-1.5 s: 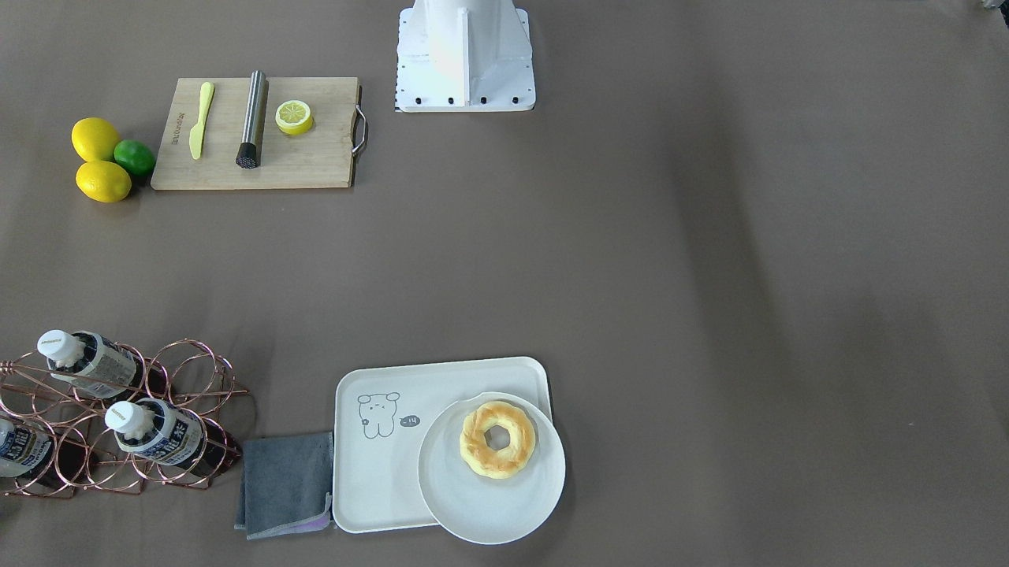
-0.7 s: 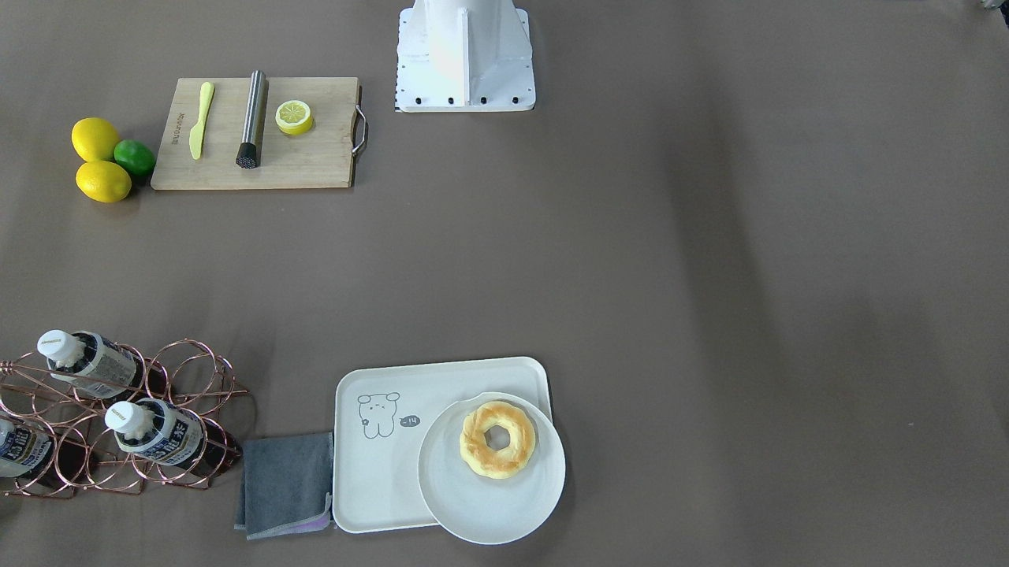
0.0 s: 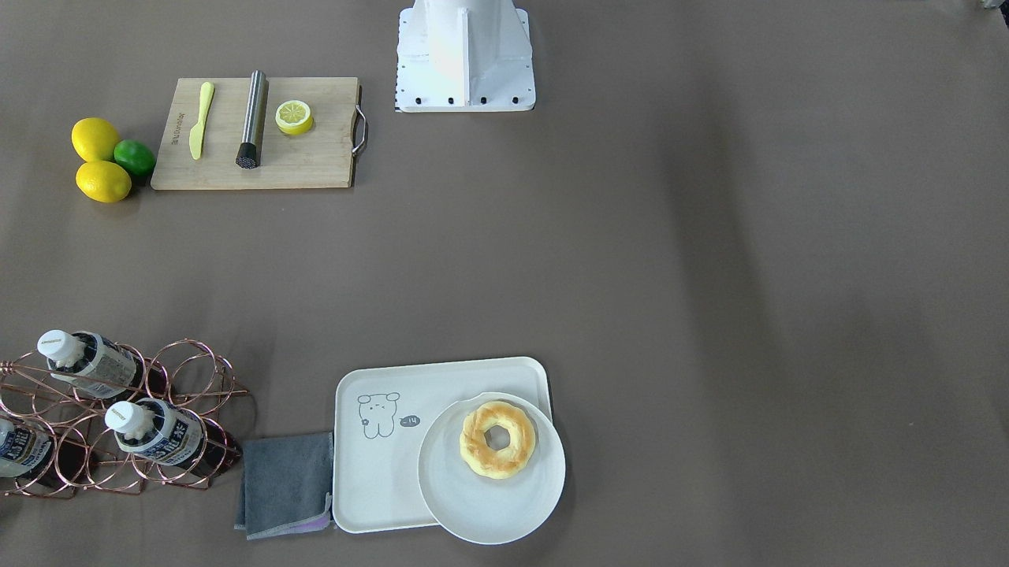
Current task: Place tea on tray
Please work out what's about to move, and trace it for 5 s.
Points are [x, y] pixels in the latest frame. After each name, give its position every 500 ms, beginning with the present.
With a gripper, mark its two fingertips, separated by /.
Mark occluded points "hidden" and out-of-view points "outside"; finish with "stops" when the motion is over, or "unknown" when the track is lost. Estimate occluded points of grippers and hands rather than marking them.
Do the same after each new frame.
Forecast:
robot's right gripper: outside outside outside outside outside outside [40, 288]/outside [75, 345]/[3, 343] [86, 354]/[21, 352] [92, 352]/[31, 351] [94, 348]/[42, 347]

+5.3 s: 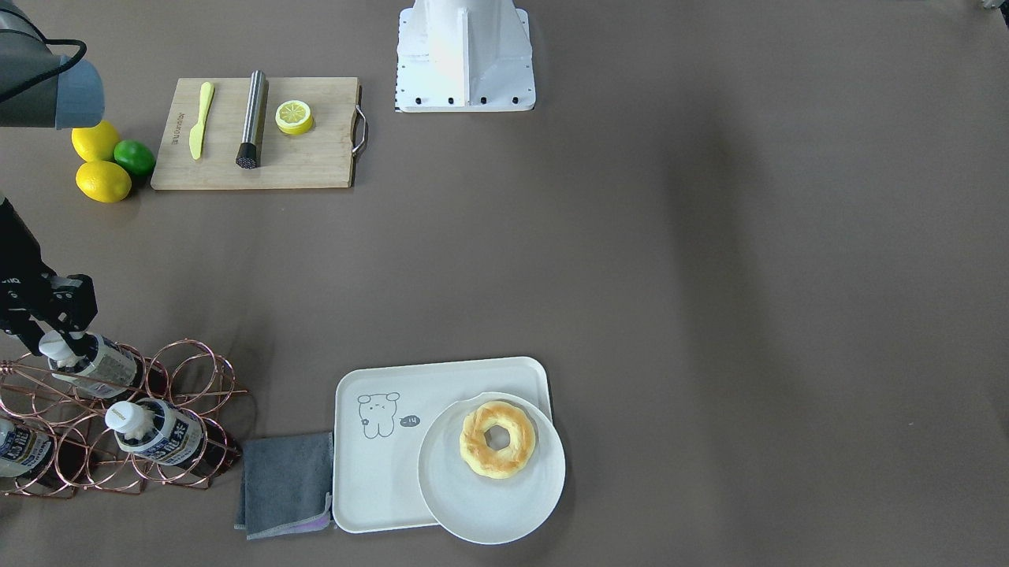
tea bottle with white cap: [103, 365] [85, 355] [68, 344] [64, 330] [225, 276] [365, 230] [427, 216] [485, 203] [491, 207] [498, 211] [501, 213]
robot's right gripper: [89, 346]/[59, 346] [74, 345]/[48, 345] [13, 329]/outside outside [160, 232]/[129, 235] [350, 196]/[323, 198] [473, 172]/[449, 173] [498, 165]/[474, 165] [506, 175]/[483, 175] [514, 175]/[476, 175] [509, 176]/[443, 174]

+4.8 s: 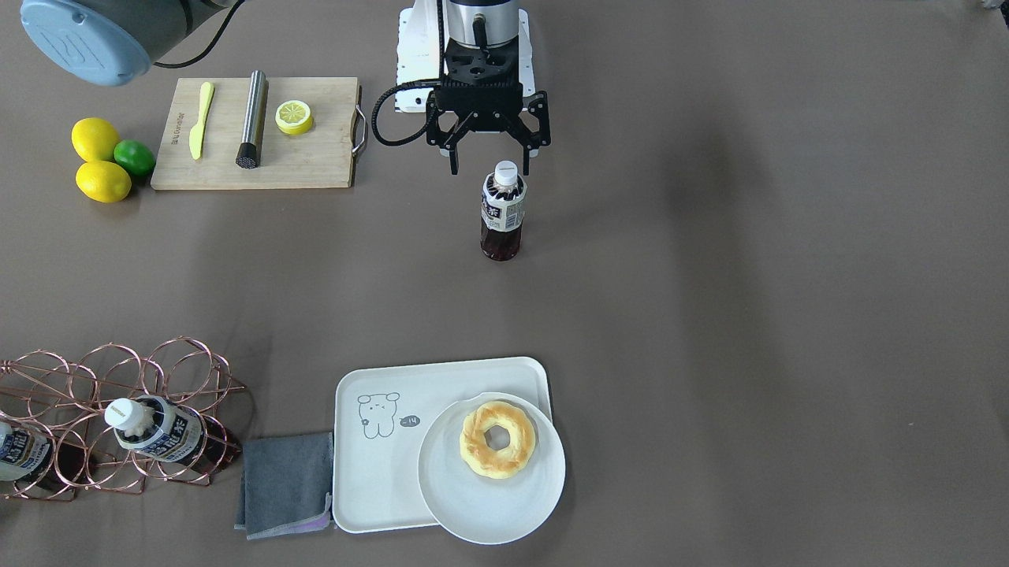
robot's left gripper: outside outside/[1007, 189] [889, 234]/[820, 198] [697, 228]/[633, 201] [567, 166]/[501, 148] [538, 156]/[475, 141] [539, 173]/[477, 164] [527, 173]/[473, 166] [517, 174]/[475, 168] [522, 178]/[479, 173] [519, 181]/[486, 177]
robot's right gripper: [522, 172]/[459, 171] [451, 185]/[382, 182] [316, 222]/[245, 222] [173, 252]/[102, 262] [41, 239]/outside outside stops

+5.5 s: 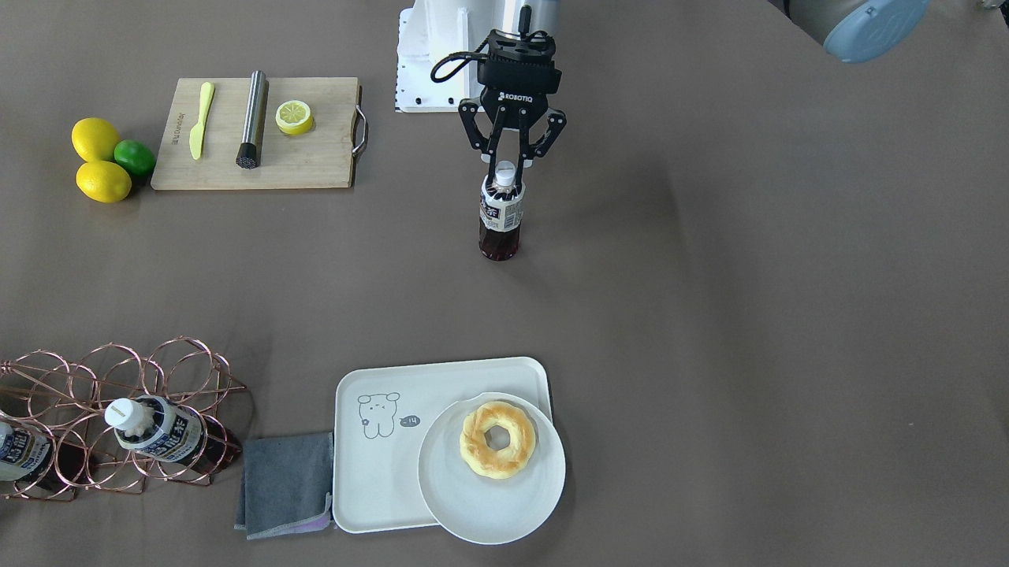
tea bottle with white cap: [500, 213] [481, 219] [414, 291] [366, 350] [361, 376] [356, 401] [355, 417] [361, 419] [366, 421] stops
robot's left gripper: [506, 179]/[482, 176] [454, 203]/[427, 201] [368, 288]/[338, 287] [338, 368]/[309, 367] [337, 404]/[308, 403] [336, 408]/[307, 407] [340, 408]/[311, 407] [351, 415]/[321, 413] [396, 415]/[312, 402] [592, 359]/[509, 340] [914, 323]/[827, 295]

